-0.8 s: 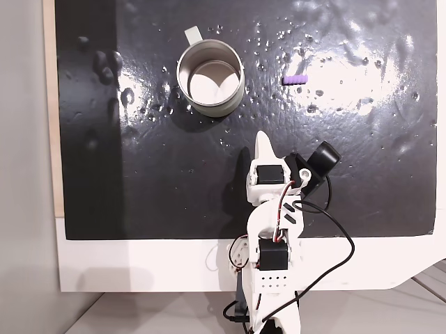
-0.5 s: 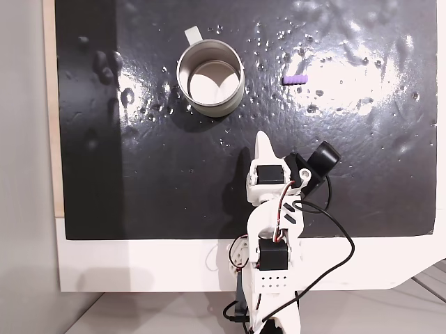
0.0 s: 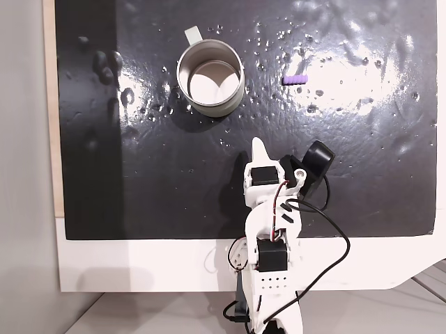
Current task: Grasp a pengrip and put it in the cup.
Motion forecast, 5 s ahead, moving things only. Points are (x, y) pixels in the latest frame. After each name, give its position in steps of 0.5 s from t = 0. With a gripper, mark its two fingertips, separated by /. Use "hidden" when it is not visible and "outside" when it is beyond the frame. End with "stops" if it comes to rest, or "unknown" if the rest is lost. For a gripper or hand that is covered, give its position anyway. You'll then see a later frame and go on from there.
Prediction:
purple pen grip: (295, 80) (295, 80) (295, 80) (295, 80) (295, 80) (295, 80) (297, 82) (302, 70) hidden hidden hidden
gripper: (262, 141)/(262, 141) (277, 122)/(277, 122) (308, 94)/(310, 74) (318, 81)/(319, 51) (308, 87)/(307, 61) (301, 87)/(299, 63) (301, 86)/(301, 85) (322, 62)/(322, 61) (263, 60)/(263, 59) (215, 81)/(215, 80) (212, 83)/(203, 41)

